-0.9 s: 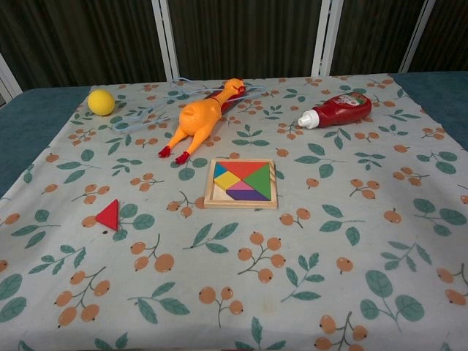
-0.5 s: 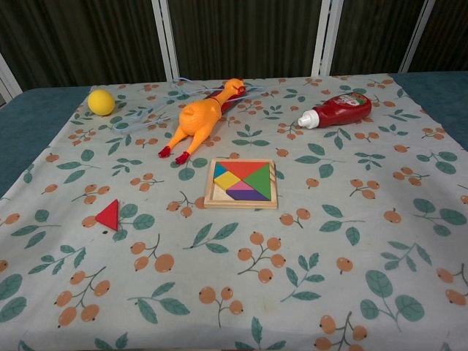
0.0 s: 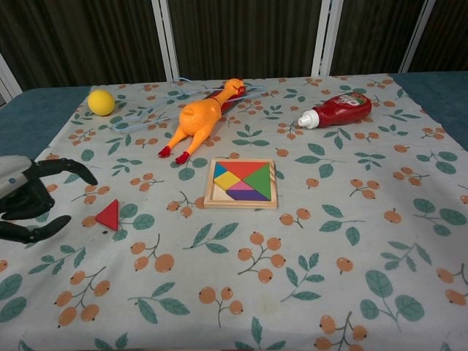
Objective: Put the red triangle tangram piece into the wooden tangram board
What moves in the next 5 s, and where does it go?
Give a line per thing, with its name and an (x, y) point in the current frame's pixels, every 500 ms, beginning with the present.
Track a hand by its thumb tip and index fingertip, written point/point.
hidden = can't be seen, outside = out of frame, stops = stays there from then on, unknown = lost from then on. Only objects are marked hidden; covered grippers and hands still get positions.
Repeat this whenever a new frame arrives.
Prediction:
red triangle tangram piece: (110, 216) (110, 216) (110, 216) (107, 217) (107, 213) (131, 200) (175, 189) (216, 185) (227, 186) (225, 191) (222, 191)
left robot hand: (69, 218)/(96, 184) (101, 224)/(128, 193) (105, 230)/(127, 206) (105, 230)/(119, 215) (107, 225)/(118, 214) (134, 211)/(142, 199) (180, 198)/(186, 186) (222, 192)/(227, 181) (235, 195)/(239, 183) (232, 199)/(235, 188) (229, 197)/(233, 186)

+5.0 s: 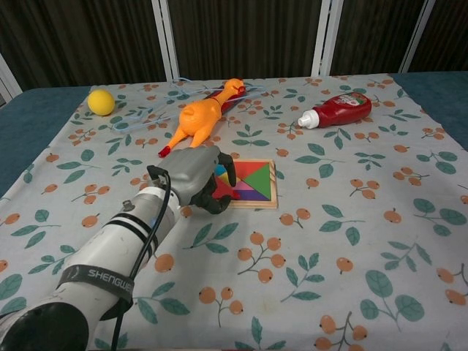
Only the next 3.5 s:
left robot hand: (229, 197)/(233, 186) (228, 195)/(233, 181) (222, 197)/(227, 184) (222, 199)/(227, 187) (220, 199)/(226, 187) (220, 198)/(225, 186) (161, 191)/(180, 151) outside

